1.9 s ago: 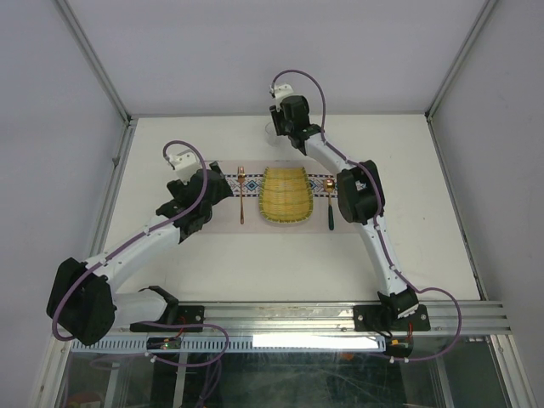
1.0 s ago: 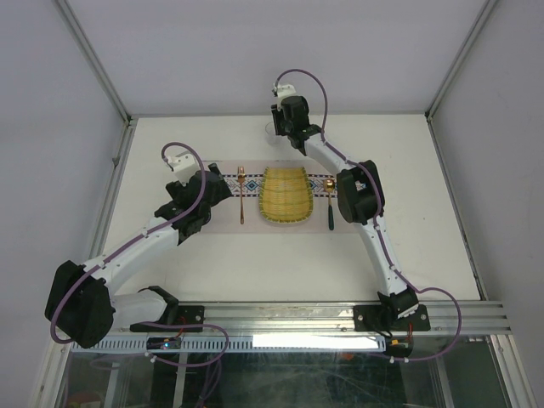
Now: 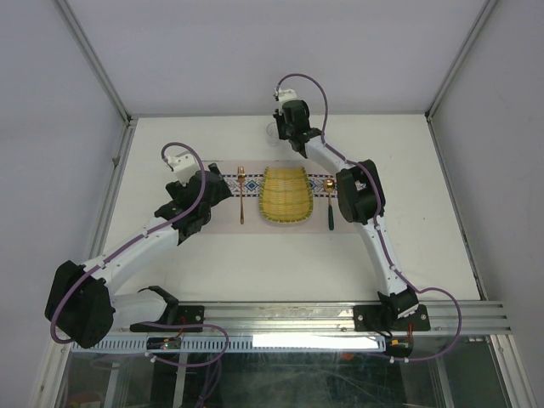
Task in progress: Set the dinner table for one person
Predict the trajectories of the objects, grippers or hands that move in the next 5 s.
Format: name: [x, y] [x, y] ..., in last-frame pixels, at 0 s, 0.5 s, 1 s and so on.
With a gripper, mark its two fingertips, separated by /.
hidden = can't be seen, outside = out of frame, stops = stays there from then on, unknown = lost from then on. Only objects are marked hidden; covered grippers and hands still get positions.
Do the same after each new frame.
clear drinking glass: [274, 134] [274, 133] [275, 133] [281, 127] [304, 123] [323, 133] [328, 152] [327, 157] stops
robot's right gripper: [282, 127]/[284, 127] [282, 127]/[283, 126] [285, 127]/[286, 127] [291, 120]/[293, 120] [313, 116]/[315, 116] [338, 127]/[340, 127] [339, 151]/[341, 151] [335, 156]/[337, 156] stops

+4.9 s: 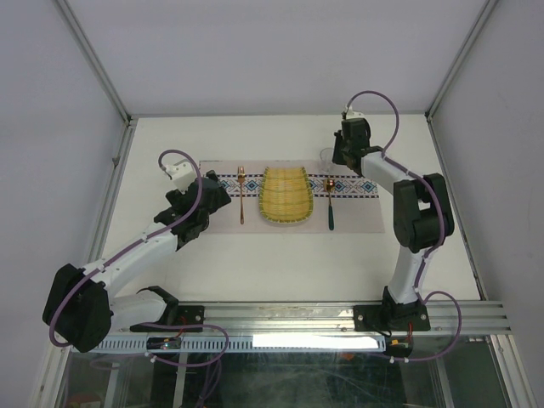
robot's left gripper: [194, 204]/[221, 191] [194, 205]/[221, 191] [194, 205]/[221, 192] [194, 205]/[221, 192] [194, 201]/[221, 188] [182, 183]/[214, 176] [178, 189]/[210, 185] [180, 193]/[212, 191] [181, 197]/[212, 196] [178, 199]/[209, 196] [168, 198]/[199, 193]
robot's right gripper: [337, 156]/[338, 156] [338, 155]/[339, 155] [337, 156]/[339, 156] [330, 154]/[345, 155] [333, 136]/[352, 136] [353, 140]/[385, 143] [361, 170]/[392, 173] [358, 187]/[388, 190] [356, 191]/[385, 196] stops

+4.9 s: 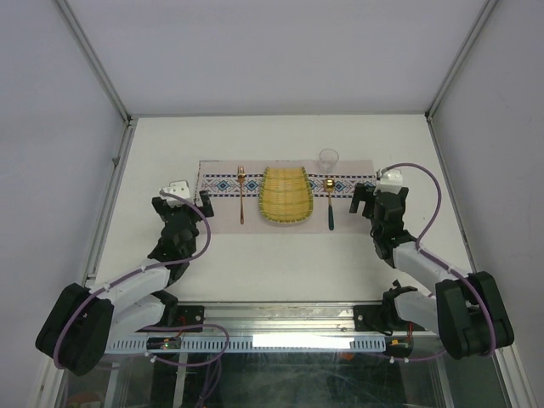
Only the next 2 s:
robot's left gripper: [171, 196]/[202, 192] [157, 196]/[188, 190] [161, 192]/[191, 188] stops

